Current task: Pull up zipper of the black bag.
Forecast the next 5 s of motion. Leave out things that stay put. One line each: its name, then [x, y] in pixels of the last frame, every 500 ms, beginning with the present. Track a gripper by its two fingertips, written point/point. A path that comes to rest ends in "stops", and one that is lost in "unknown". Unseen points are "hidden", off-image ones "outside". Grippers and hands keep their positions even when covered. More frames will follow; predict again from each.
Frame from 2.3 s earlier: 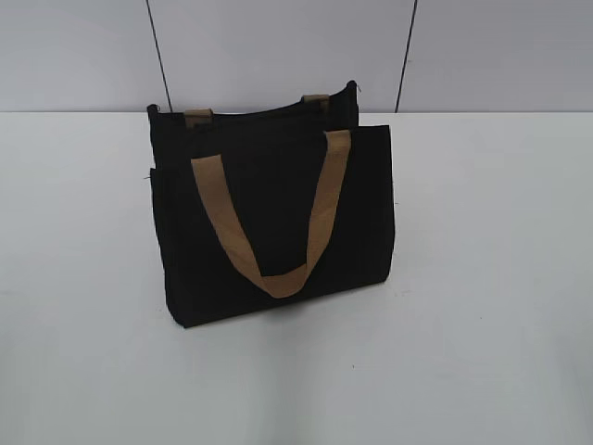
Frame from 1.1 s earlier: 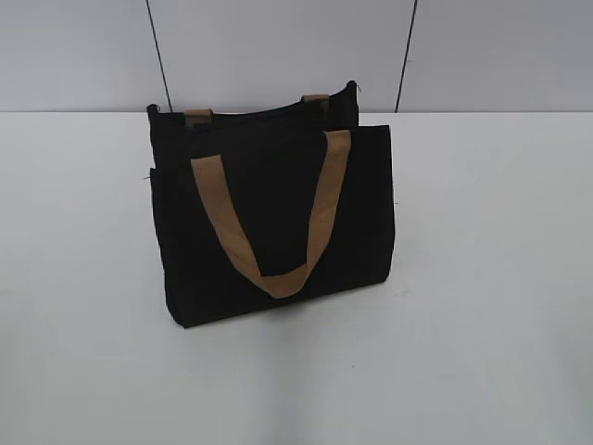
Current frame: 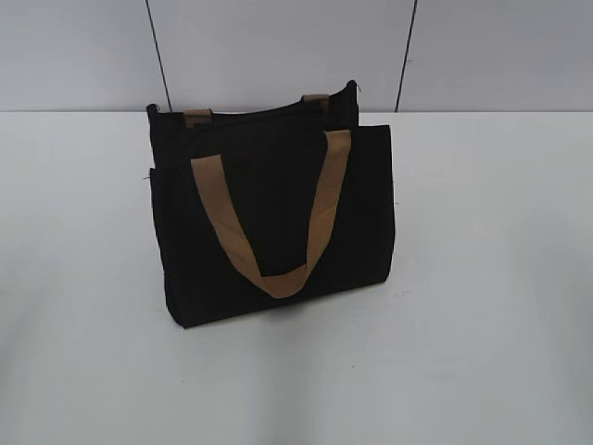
robot's left gripper: outside outside/[5, 214] [86, 222]/[107, 251] [153, 224]/[164, 254] [167, 227]/[177, 255] [173, 229]/[183, 258] [188, 233]/[196, 263] [188, 235]/[196, 259] [190, 220]/[199, 242] [191, 230]/[193, 233] [163, 177]/[164, 179]
robot's right gripper: outside outside outside [498, 3]/outside [440, 11]/outside [426, 14]/[455, 2] [424, 13]/[454, 1] [424, 12]/[454, 1] [424, 12]/[453, 0] [424, 12]/[453, 0] outside

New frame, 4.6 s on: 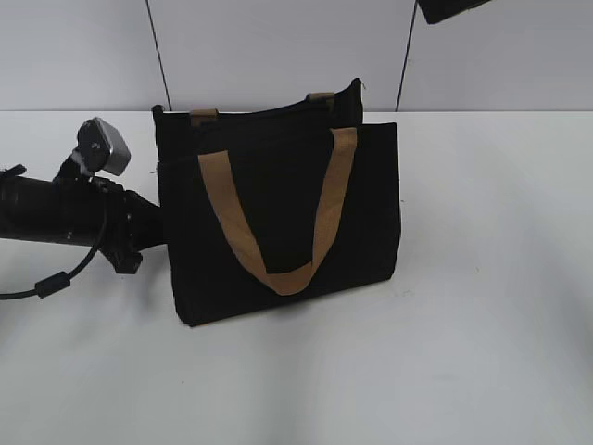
robot's left gripper: [189, 229]/[189, 231] [151, 156]/[152, 158] [108, 67]/[110, 70] [105, 41]/[107, 43] [107, 44]/[109, 47] [107, 45]/[108, 48] [107, 45]/[108, 48] [107, 45]/[108, 48] [104, 46]/[105, 49] [94, 120]/[95, 122] [91, 144]/[92, 146]
robot's right gripper: [424, 12]/[453, 0] outside outside outside [148, 107]/[178, 85] [130, 139]/[161, 119] [136, 131]/[168, 114] [140, 137]/[166, 123] [153, 132]/[154, 131] [161, 127]/[162, 126] [205, 119]/[205, 119]

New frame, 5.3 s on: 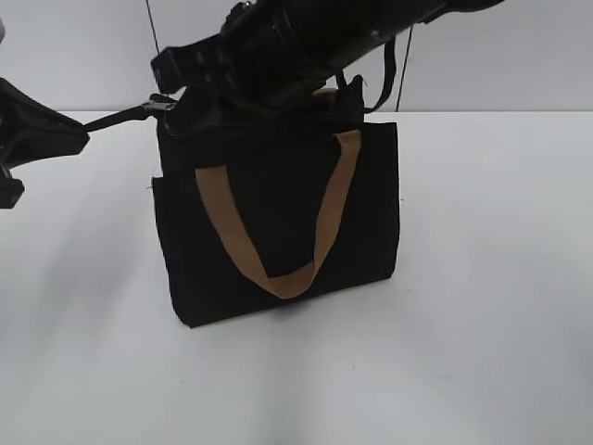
black tote bag with tan handles: [276, 205] [258, 214] [244, 225] [243, 226] [243, 226] [244, 226] [242, 226] stops
robot's left gripper: [85, 141]/[86, 143] [80, 139]/[81, 141] [81, 140]/[82, 142] [64, 173]/[65, 176] [50, 178]/[51, 180] [50, 179]/[51, 181] [26, 175]/[27, 177] [12, 124]/[14, 125] [11, 77]/[13, 78] [36, 28]/[38, 29] [57, 16]/[58, 16]
robot's right gripper: [183, 121]/[183, 121] [133, 107]/[134, 107] [176, 141]/[176, 141] [176, 138]/[176, 138] [169, 133]/[169, 133] [174, 126]/[174, 126] [204, 105]/[204, 105] [197, 80]/[198, 80] [182, 76]/[202, 63] [184, 81]/[199, 59] [189, 105]/[196, 82]

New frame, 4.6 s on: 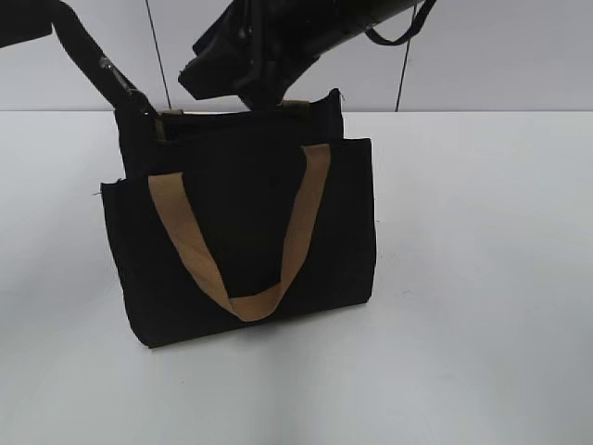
robot's left gripper: [45, 16]/[47, 17] [64, 22]/[66, 23] [70, 24]/[71, 25] [75, 25]/[77, 26] [76, 25]/[77, 26] [76, 26]/[78, 27] [76, 26]/[78, 27] [77, 51]/[78, 52] [69, 83]/[70, 84] [49, 134]/[50, 136] [31, 158]/[32, 159]
robot's right gripper: [186, 84]/[198, 59] [190, 111]/[196, 89] [156, 109]/[162, 86] [154, 125]/[159, 102] [147, 113]/[153, 90] [143, 131]/[148, 108] [148, 113]/[148, 113] [148, 95]/[148, 95] [170, 119]/[170, 119] [170, 106]/[170, 106] [170, 107]/[170, 107]

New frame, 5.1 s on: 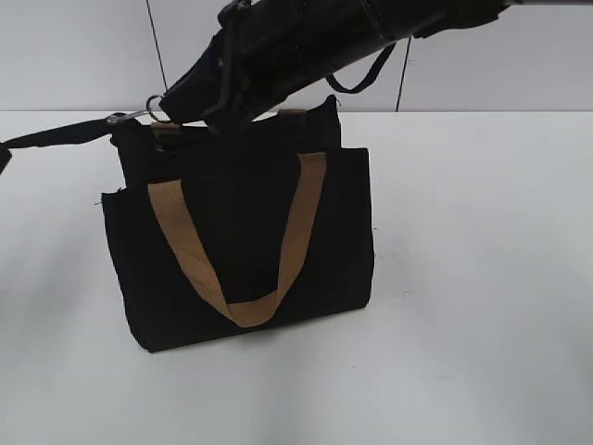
robot's left gripper: [15, 161]/[16, 163] outside outside outside outside outside/[5, 169] outside outside outside outside outside
robot's right gripper: [170, 107]/[170, 107] [199, 113]/[199, 113] [289, 106]/[289, 106] [349, 107]/[349, 107] [361, 111]/[369, 100] [392, 53]/[408, 33] [509, 75]/[542, 62] [585, 99]/outside outside outside outside

